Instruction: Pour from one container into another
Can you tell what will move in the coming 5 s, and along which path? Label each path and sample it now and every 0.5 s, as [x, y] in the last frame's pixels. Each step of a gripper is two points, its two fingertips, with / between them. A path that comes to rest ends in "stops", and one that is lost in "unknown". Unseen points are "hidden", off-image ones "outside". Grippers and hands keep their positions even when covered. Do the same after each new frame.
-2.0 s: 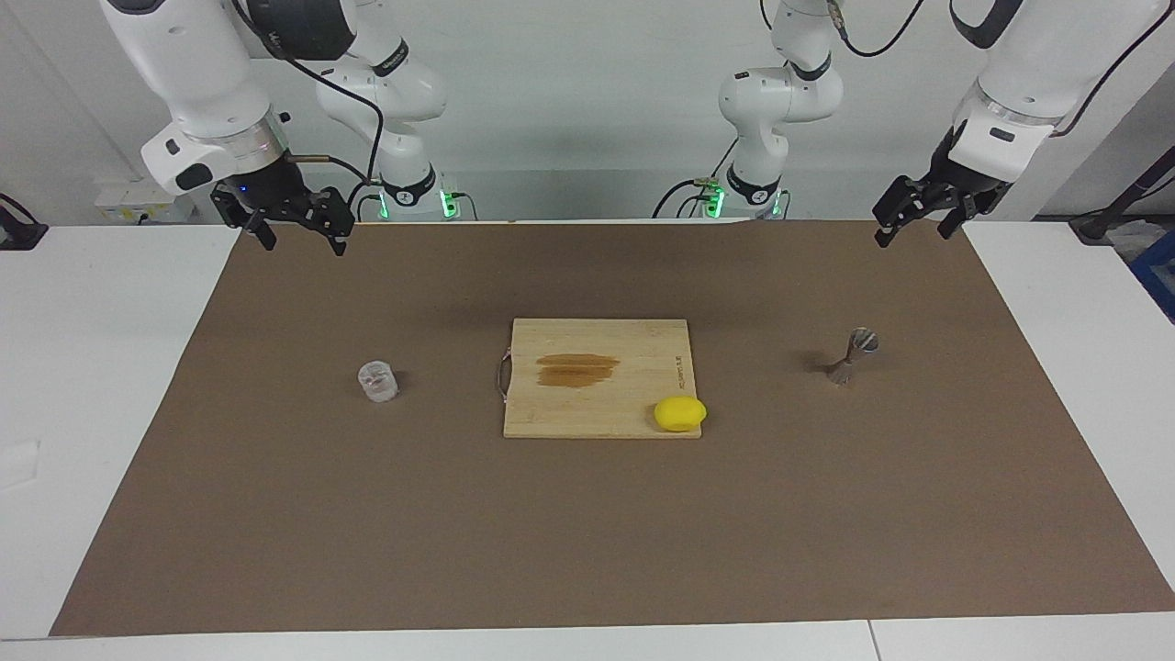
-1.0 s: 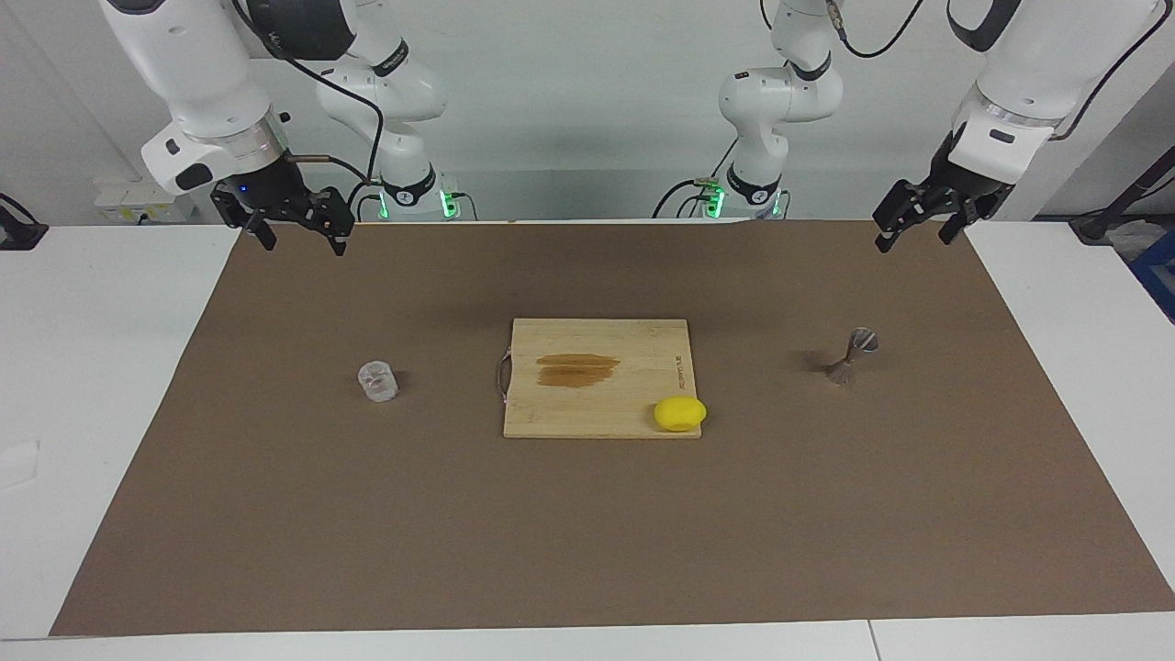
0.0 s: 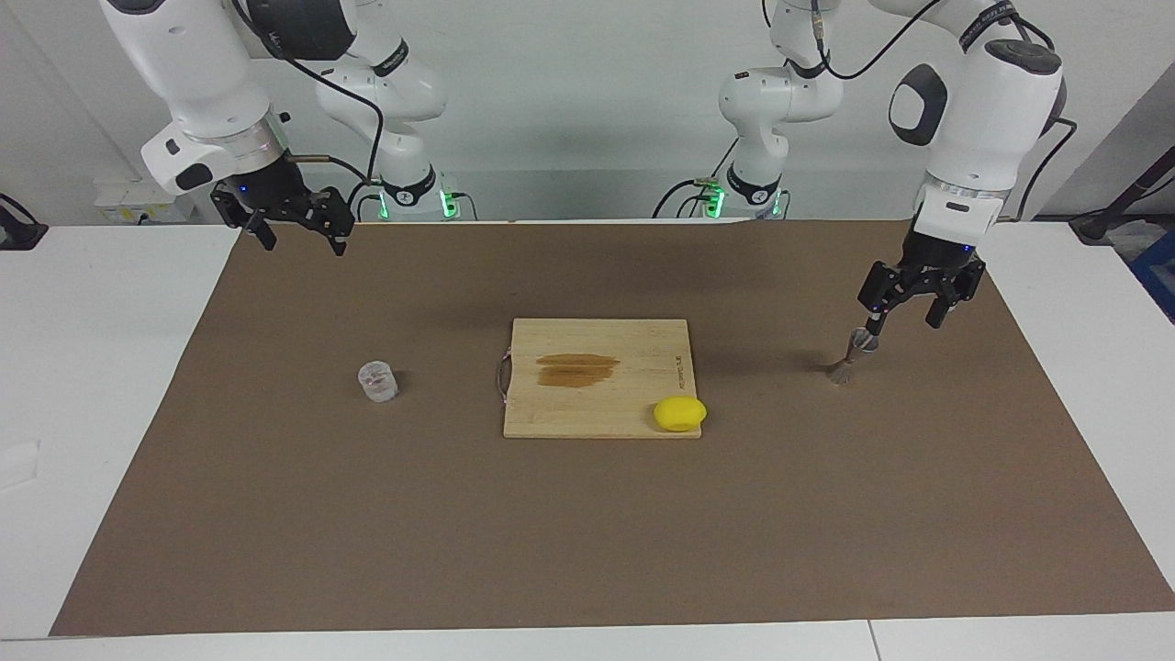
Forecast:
robot's left gripper: [876, 329]/[932, 323] [865, 336]/[920, 330] [840, 317]/[895, 312] [818, 307]/[865, 312] [854, 301]/[898, 318] [899, 288]/[940, 324] [911, 283]/[951, 328] [887, 295]/[922, 339] [873, 295]/[906, 335] [864, 307]/[898, 346] [853, 313]/[887, 352]

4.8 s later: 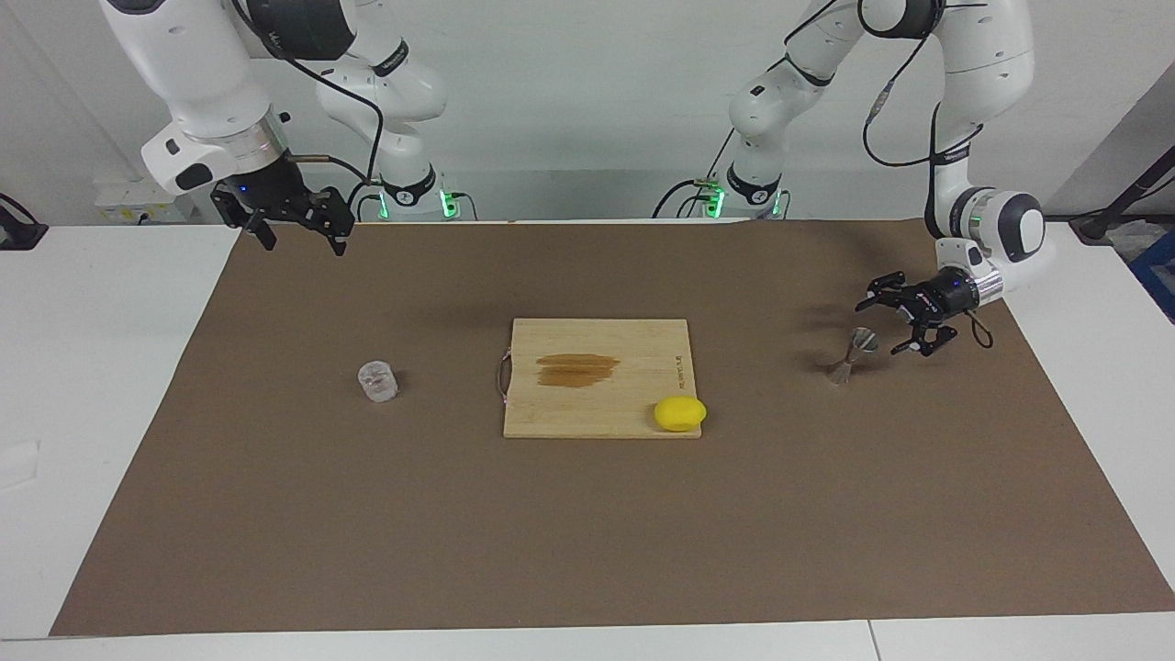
metal jigger: [852, 354] [852, 354] [852, 354] [854, 357] [838, 358] [786, 345] [718, 327] [659, 330] [600, 334] [574, 346] [576, 355]
robot's left gripper: [857, 311]/[891, 351] [851, 317]/[885, 356] [850, 328]/[878, 359] [859, 337]/[880, 358] [850, 335]/[870, 357] [793, 326]/[808, 349] [725, 297]/[735, 320] [651, 304]/[661, 329] [571, 304]/[582, 327] [564, 325]/[576, 345] [564, 330]/[576, 351]

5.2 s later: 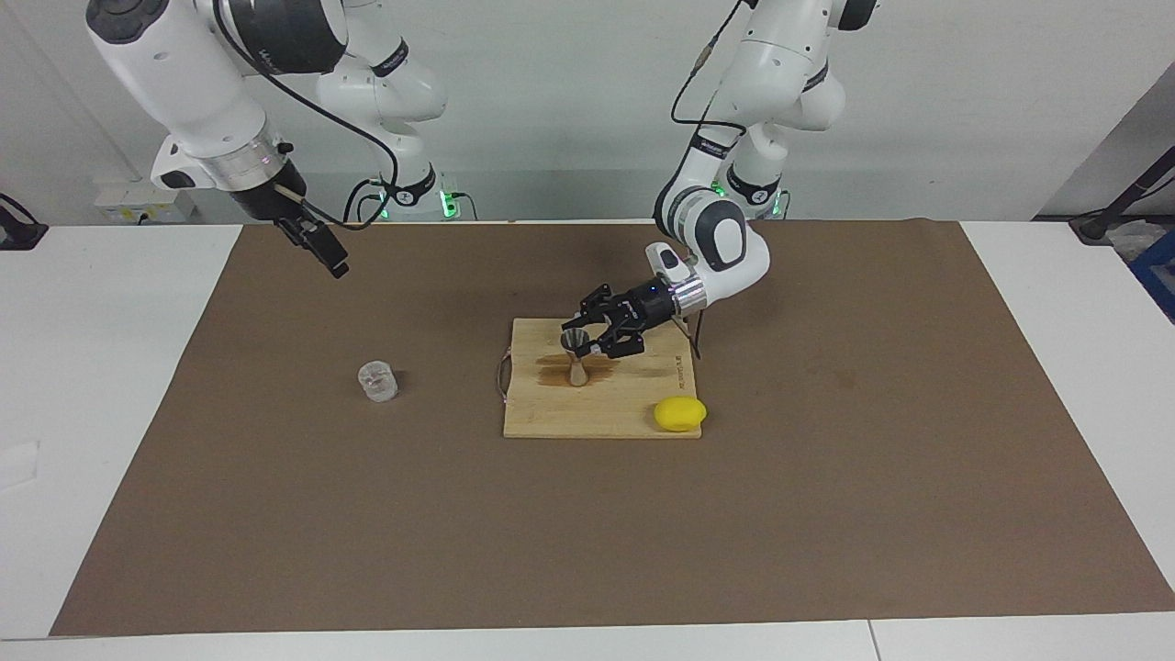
small clear cup: [376, 380] [376, 380] [376, 380] [376, 380] [376, 380] [376, 380] [376, 380] [376, 380] [377, 380] [381, 374] [423, 367]
robot's left gripper: [565, 333]/[576, 354] [570, 331]/[588, 362] [601, 340]/[630, 379] [598, 335]/[625, 373] [620, 322]/[642, 359] [682, 320]/[700, 356] [761, 311]/[771, 343] [809, 306]/[807, 338] [873, 301]/[862, 335] [899, 274]/[888, 315] [881, 228]/[872, 275]
robot's right gripper: [303, 241]/[340, 272] [323, 260]/[331, 304] [336, 307]/[331, 355] [340, 320]/[334, 366] [344, 319]/[340, 365] [354, 337]/[349, 382] [361, 353]/[359, 397] [371, 353]/[370, 396] [382, 357]/[382, 399] [384, 368]/[384, 391] [423, 361]/[422, 385]

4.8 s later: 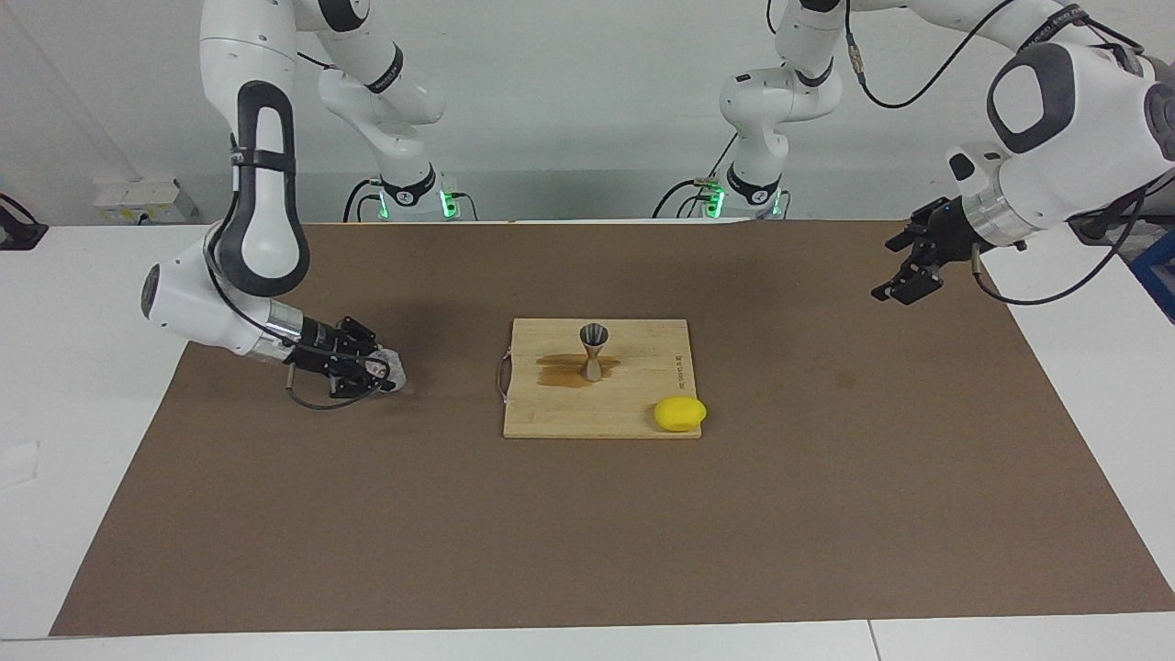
small clear cup: [386, 371] [473, 361] [525, 346] [552, 345] [560, 346] [561, 343] [564, 337] [566, 333] [567, 331] [559, 338] [534, 352]
robot's left gripper: [891, 249]/[879, 294] [861, 199]/[858, 248] [847, 194]/[863, 247] [849, 198]/[904, 235] [858, 212]/[921, 223] [849, 209]/[911, 219] [849, 208]/[911, 218] [853, 210]/[916, 219] [870, 215]/[934, 222] [892, 217]/[954, 221] [897, 220]/[960, 223]
robot's right gripper: [395, 362]/[394, 385] [482, 360]/[481, 384] [527, 346]/[528, 371] [549, 344]/[551, 367] [558, 343]/[564, 365] [560, 335]/[571, 355] [558, 333]/[572, 352] [561, 330]/[576, 348] [566, 327]/[580, 346] [557, 333]/[565, 355] [508, 357]/[509, 382]

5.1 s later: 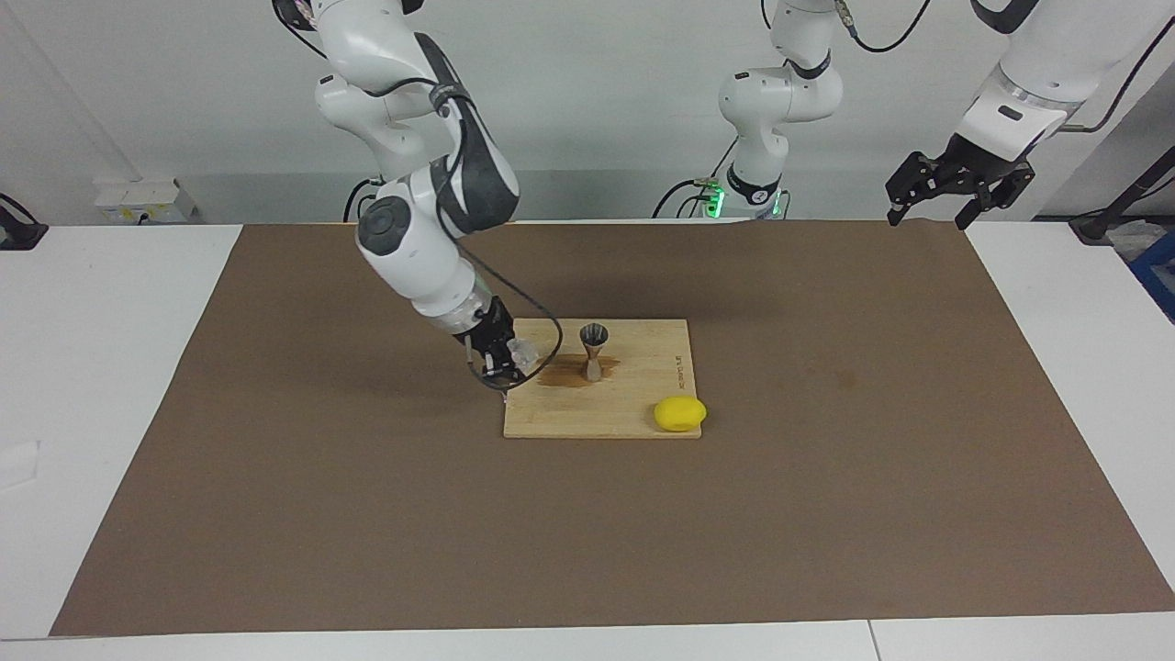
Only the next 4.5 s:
small clear cup: [521, 356] [391, 378] stops
robot's right gripper: [480, 365]/[479, 390] [400, 370]/[396, 394] [395, 373]/[392, 398] [386, 359]/[380, 402] [366, 333]/[371, 372] [357, 330]/[398, 348] [333, 300]/[389, 309] [300, 252]/[365, 259] [287, 243]/[355, 242] [290, 244]/[357, 242]

